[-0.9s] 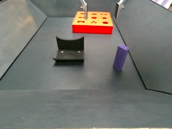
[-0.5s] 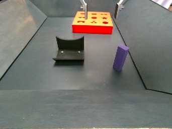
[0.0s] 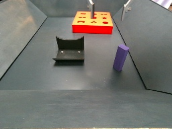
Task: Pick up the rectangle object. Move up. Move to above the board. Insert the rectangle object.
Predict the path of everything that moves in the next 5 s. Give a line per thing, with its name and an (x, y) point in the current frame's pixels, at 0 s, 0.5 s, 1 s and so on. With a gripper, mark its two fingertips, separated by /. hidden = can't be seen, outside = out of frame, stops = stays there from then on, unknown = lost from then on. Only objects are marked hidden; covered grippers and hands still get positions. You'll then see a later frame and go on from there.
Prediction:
purple rectangular block: (121, 58) (121, 58) (121, 58) (121, 58) (121, 58) (120, 58) (120, 57) (120, 51) (128, 40) (142, 26) (142, 13)
gripper: (94, 18)/(119, 20) (103, 26)/(129, 30) (115, 40)/(139, 48) (114, 47)/(136, 56) (112, 52)/(132, 61) (117, 54)/(126, 59) (116, 54)/(125, 58) (116, 48)/(125, 52) (122, 37)/(131, 41) (137, 23)/(148, 27) (148, 5)/(161, 8)

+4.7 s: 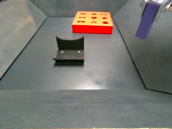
purple rectangular block: (148, 20) (139, 8) (134, 1) hidden hidden hidden (85, 1) (83, 4) (82, 5) (82, 6) (83, 7)
gripper: (142, 17)/(154, 20) outside/(157, 1) outside outside outside outside outside (79, 2)/(85, 3) (78, 2)/(84, 3) (79, 2)/(84, 3) (80, 3)/(86, 4)

